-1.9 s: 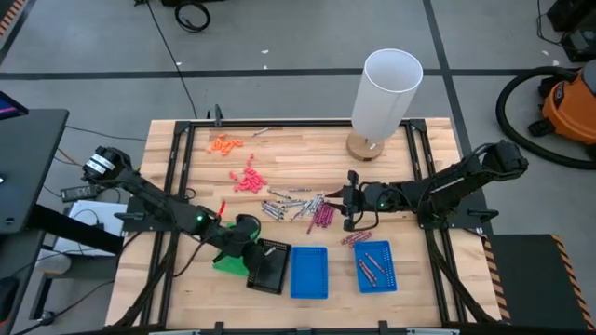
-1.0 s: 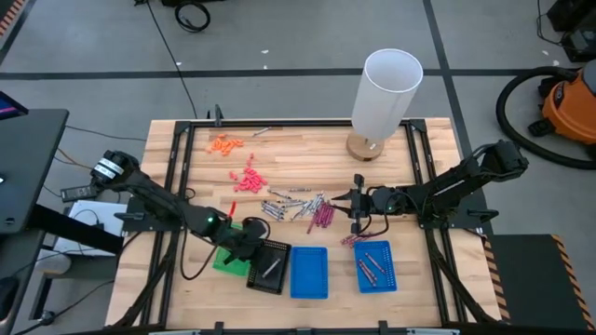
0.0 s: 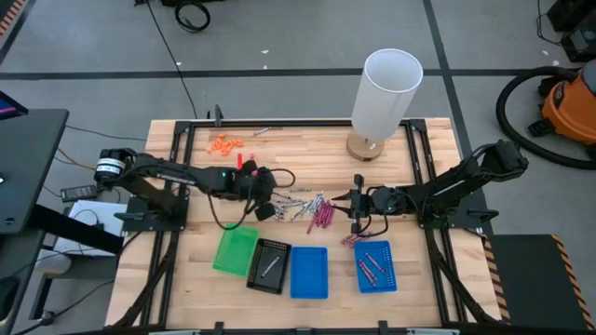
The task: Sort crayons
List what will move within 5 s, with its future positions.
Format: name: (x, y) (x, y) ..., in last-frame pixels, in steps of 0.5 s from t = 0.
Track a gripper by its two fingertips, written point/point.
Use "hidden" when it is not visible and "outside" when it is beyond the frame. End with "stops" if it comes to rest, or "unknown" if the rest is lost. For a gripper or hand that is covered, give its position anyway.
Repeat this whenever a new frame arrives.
gray crayon: (279, 195) (279, 195) (279, 195) (281, 193) (285, 197) (283, 217) (277, 246) (273, 257) (272, 265) stops
robot's left gripper: (270, 186)/(272, 192) (275, 186)/(277, 192) (276, 189)/(278, 194) (276, 195)/(276, 196) (279, 196)/(279, 196) (280, 216)/(280, 216) (271, 249)/(271, 249) (265, 258)/(268, 262) (270, 226)/(273, 232) (274, 201)/(277, 207) (284, 193)/(287, 199)

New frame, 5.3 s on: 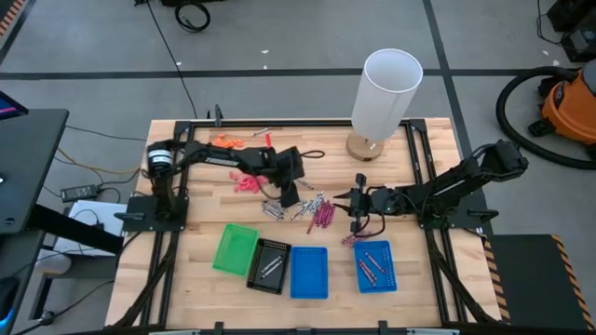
gray crayon: (304, 184) (304, 184) (304, 184) hidden hidden hidden hidden (279, 253) (273, 260) (269, 260) (266, 260)
robot's left gripper: (295, 185)/(297, 191) (305, 179)/(305, 186) (302, 182)/(302, 185) (299, 190)/(299, 190) (296, 198)/(296, 198) (278, 224)/(278, 225) (271, 236)/(271, 236) (276, 257)/(276, 257) (270, 263)/(271, 264) (271, 251)/(278, 258) (276, 217)/(281, 226)

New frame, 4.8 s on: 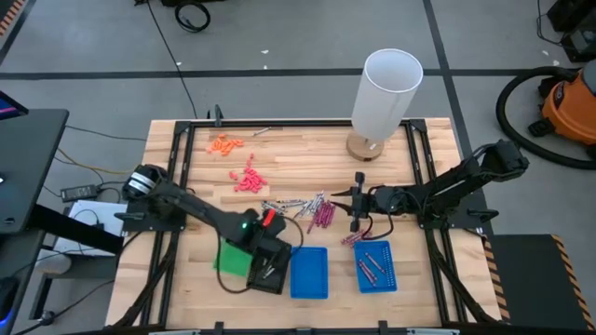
robot's left gripper: (272, 232)/(279, 240) (279, 193)/(281, 202) (279, 170)/(281, 179) (280, 154)/(282, 162) (275, 137)/(279, 145) (269, 126)/(272, 134) (261, 132)/(266, 138) (255, 127)/(261, 133) (254, 137)/(258, 141) (258, 145)/(258, 145) (264, 149)/(264, 149)
robot's right gripper: (330, 201)/(331, 196) (332, 192)/(334, 187) (336, 186)/(338, 181) (331, 179)/(332, 174) stops

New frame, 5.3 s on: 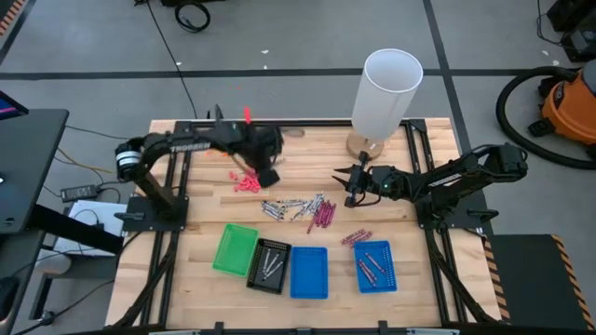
robot's left gripper: (268, 168)/(268, 168) (257, 213)/(257, 213) (240, 231)/(241, 232) (232, 242)/(235, 245) (239, 233)/(244, 241) (264, 212)/(267, 220) (271, 201)/(272, 210) (276, 196)/(276, 205) (274, 198)/(274, 206) (271, 203)/(271, 206) (268, 205)/(268, 206)
robot's right gripper: (332, 176)/(334, 171) (331, 183)/(333, 177) (329, 190)/(330, 185) (329, 190)/(330, 184) (329, 190)/(330, 184) (329, 190)/(330, 185) (329, 195)/(330, 190) stops

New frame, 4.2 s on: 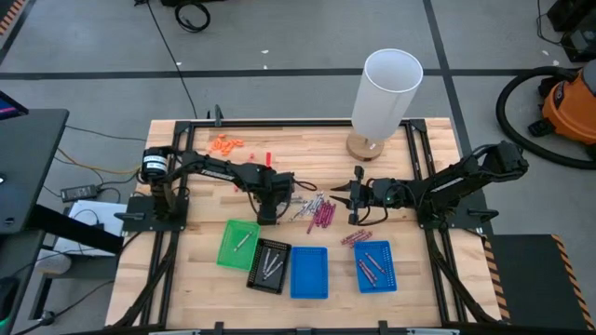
gray crayon: hidden hidden (271, 207) (267, 209) hidden hidden (273, 252) (272, 262) (271, 267) stops
robot's left gripper: (273, 200)/(273, 208) (271, 204)/(271, 204) (270, 203)/(270, 203) (262, 218)/(263, 218) (245, 237)/(245, 238) (264, 248)/(264, 249) (267, 258)/(267, 259) (264, 250)/(268, 258) (273, 213)/(277, 221) (272, 207)/(273, 215) (271, 207)/(273, 215)
robot's right gripper: (330, 196)/(330, 190) (330, 197)/(330, 191) (329, 197)/(330, 191) (330, 198)/(330, 193) (329, 201)/(330, 196) (329, 200)/(330, 195) (329, 201)/(330, 195) (329, 203)/(330, 197) (329, 205)/(329, 199) (330, 210)/(331, 204) (331, 210)/(331, 204)

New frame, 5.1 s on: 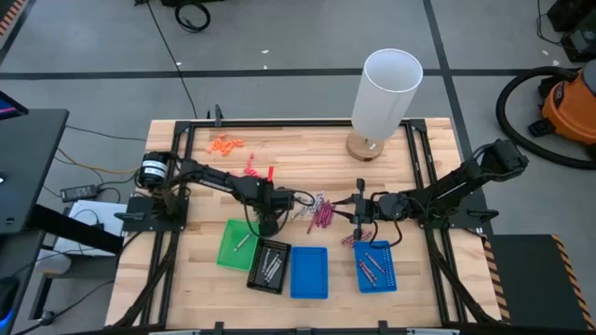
robot's left gripper: (271, 207)/(273, 215) (271, 211)/(271, 213) (280, 207)/(280, 207) (304, 222)/(305, 223) (310, 240)/(311, 241) (285, 278)/(285, 279) (268, 264)/(269, 264) (268, 260)/(271, 264) (278, 252)/(281, 259) (286, 200)/(288, 208) (289, 199)/(290, 206)
robot's right gripper: (331, 210)/(332, 204) (331, 210)/(332, 204) (332, 204)/(332, 198) (338, 188)/(341, 183) (339, 183)/(342, 178) (337, 187)/(339, 182) (335, 189)/(338, 183) (335, 189)/(337, 184) (335, 192)/(337, 187) (336, 196)/(338, 191) (336, 197)/(338, 192)

